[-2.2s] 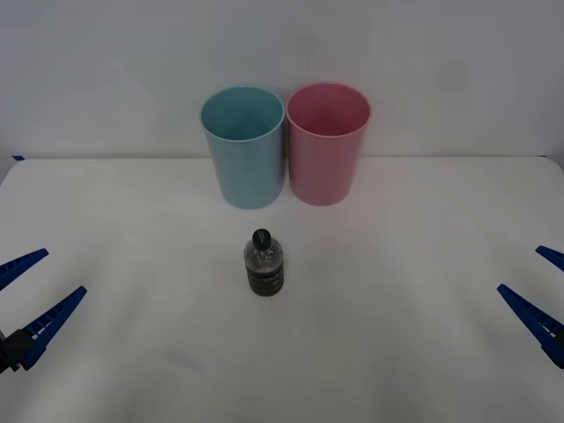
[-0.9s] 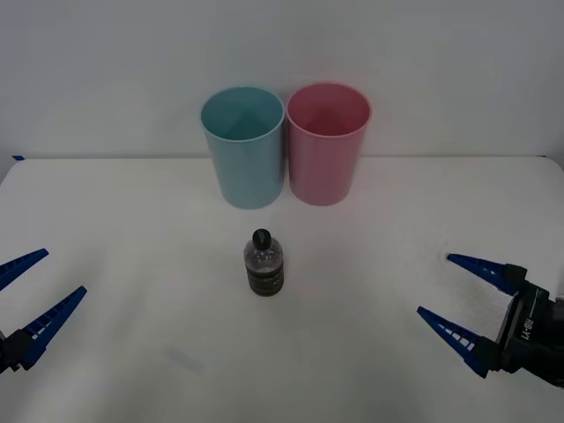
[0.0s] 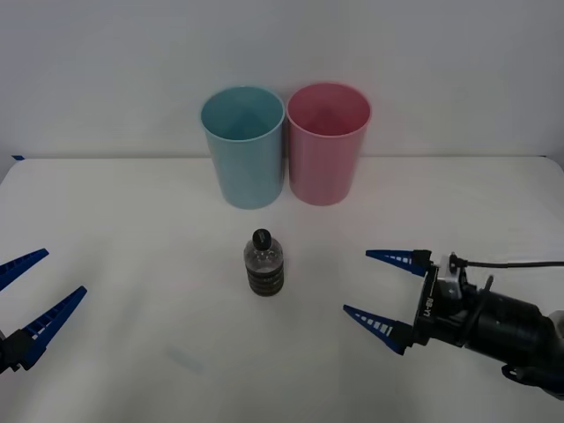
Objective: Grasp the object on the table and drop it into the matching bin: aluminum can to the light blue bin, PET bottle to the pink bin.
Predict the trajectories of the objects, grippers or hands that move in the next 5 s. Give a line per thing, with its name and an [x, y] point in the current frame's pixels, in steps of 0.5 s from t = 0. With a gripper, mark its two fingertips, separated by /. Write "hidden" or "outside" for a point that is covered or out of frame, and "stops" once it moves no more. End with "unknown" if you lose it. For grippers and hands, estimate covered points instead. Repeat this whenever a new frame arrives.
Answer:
PET bottle with black cap: [264, 263] [264, 263] [264, 263] [264, 263] [264, 263] [264, 263] [264, 263] [264, 263] [266, 260] [285, 246] [317, 217]
robot's right gripper: [349, 307]/[368, 257] [315, 305]/[337, 256] [284, 300]/[305, 252] [260, 294]/[282, 247] [255, 288]/[278, 243] [245, 285]/[271, 241] [239, 288]/[264, 242] [246, 274]/[258, 252] [249, 264]/[255, 253] [270, 248]/[276, 238] [299, 217]/[306, 208]

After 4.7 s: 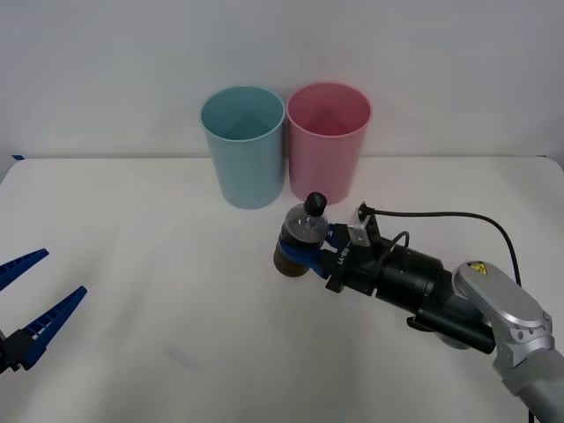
PET bottle with black cap: [300, 237] [331, 199] [363, 150] [394, 93] [419, 63] [428, 53] [406, 54] [368, 51] [339, 56] [337, 56] hidden
robot's right gripper: [285, 238]/[292, 228] [313, 198]/[320, 190] [342, 145]/[350, 139] [372, 86]/[383, 81] [401, 45]/[414, 40] [413, 47]/[426, 43] [387, 49]/[398, 44] [347, 48]/[358, 43] [324, 55]/[334, 49] [314, 60]/[345, 43] [297, 60]/[341, 33]

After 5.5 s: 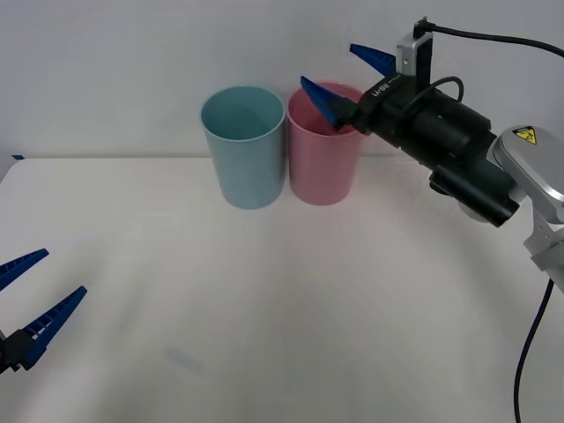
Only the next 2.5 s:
robot's right gripper: [308, 82]/[351, 53] [345, 135]/[386, 98] [393, 196]/[430, 147] [429, 251]/[467, 197] [450, 283]/[487, 227] [454, 283]/[492, 229]

